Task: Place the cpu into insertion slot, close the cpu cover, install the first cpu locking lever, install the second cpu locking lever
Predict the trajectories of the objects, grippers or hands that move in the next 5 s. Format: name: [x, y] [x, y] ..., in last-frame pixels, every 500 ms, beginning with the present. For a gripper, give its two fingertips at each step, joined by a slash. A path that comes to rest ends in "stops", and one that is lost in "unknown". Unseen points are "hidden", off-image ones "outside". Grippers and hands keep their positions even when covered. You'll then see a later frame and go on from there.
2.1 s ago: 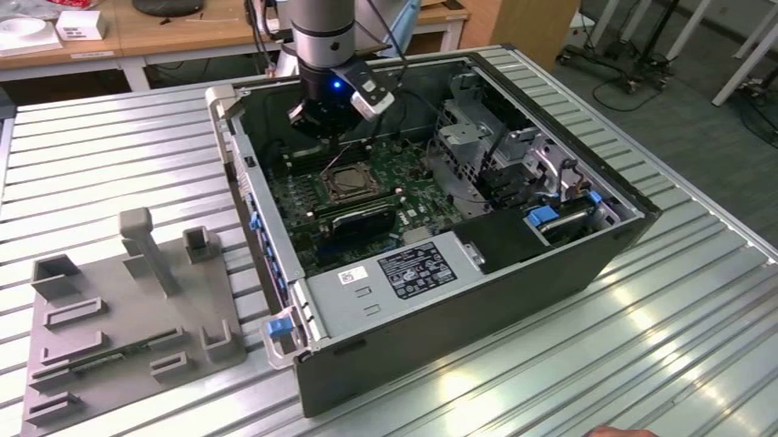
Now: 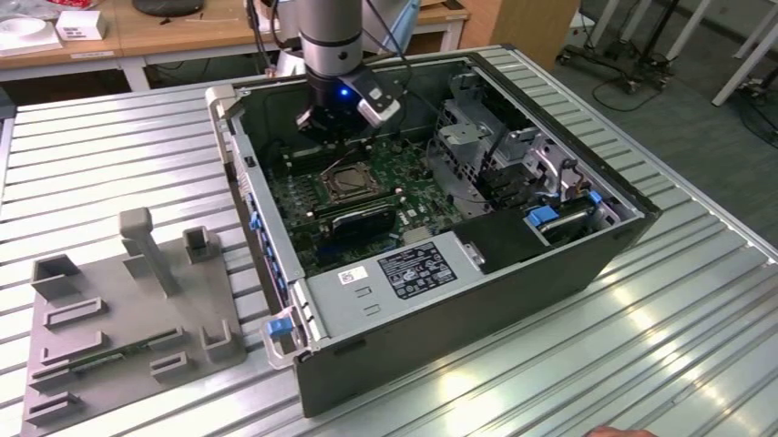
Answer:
gripper: [341, 155]/[340, 155] [342, 156]/[341, 156] [342, 158]/[341, 158] [342, 159]/[341, 160] [341, 160]/[341, 161] [342, 161]/[341, 161] [344, 160]/[343, 160] [344, 159]/[343, 159] [344, 152]/[343, 152] [344, 146]/[344, 146] [344, 139]/[344, 139]

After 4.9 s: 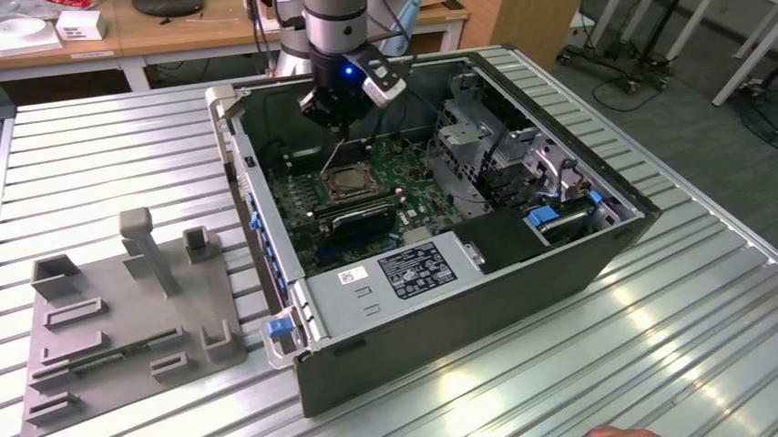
metal cpu locking lever: [331, 155] [317, 161] stops
gripper: [344, 140]/[344, 141] [344, 135]/[344, 135] [344, 133]/[344, 134] [341, 134]/[341, 134] [335, 136]/[335, 136] [333, 137]/[333, 137] [332, 136]/[332, 136] [324, 138]/[323, 138] [322, 138]/[322, 139] [317, 141]/[316, 141] [316, 141]/[316, 141]

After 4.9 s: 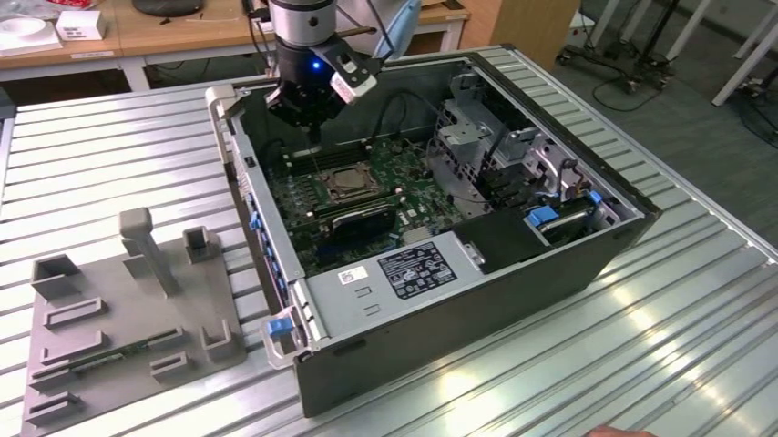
gripper: [316, 141]/[316, 141] [316, 136]/[315, 136] [316, 134]/[315, 134] [315, 135]/[315, 135] [314, 135]/[314, 135] [315, 136]/[314, 136] [316, 140]/[316, 140] [308, 143]/[308, 143] [301, 145]/[301, 145] stops

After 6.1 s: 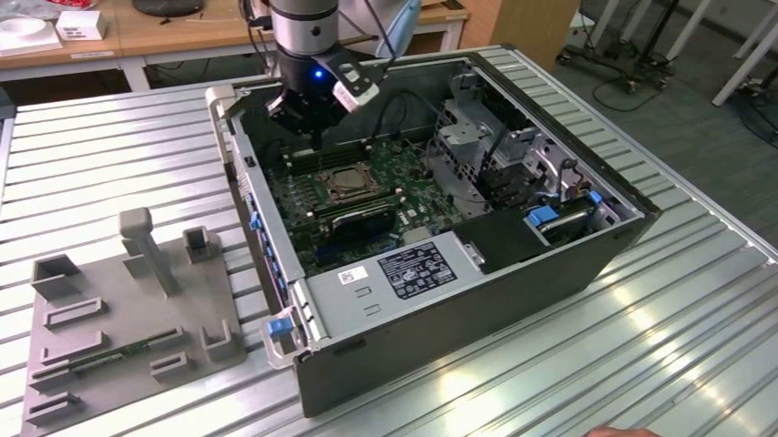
gripper: [318, 148]/[318, 148] [326, 146]/[326, 146] [325, 144]/[325, 144] [326, 145]/[326, 145] [328, 146]/[328, 146] [333, 148]/[333, 148] [337, 150]/[336, 150] stops

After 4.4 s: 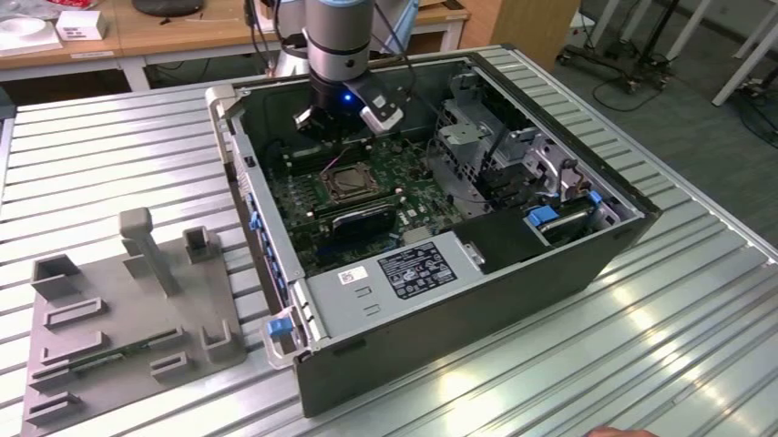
gripper: [337, 152]/[336, 152] [338, 154]/[338, 154] [339, 155]/[339, 155] [342, 157]/[341, 157] [344, 158]/[344, 158] [346, 159]/[345, 159] stops

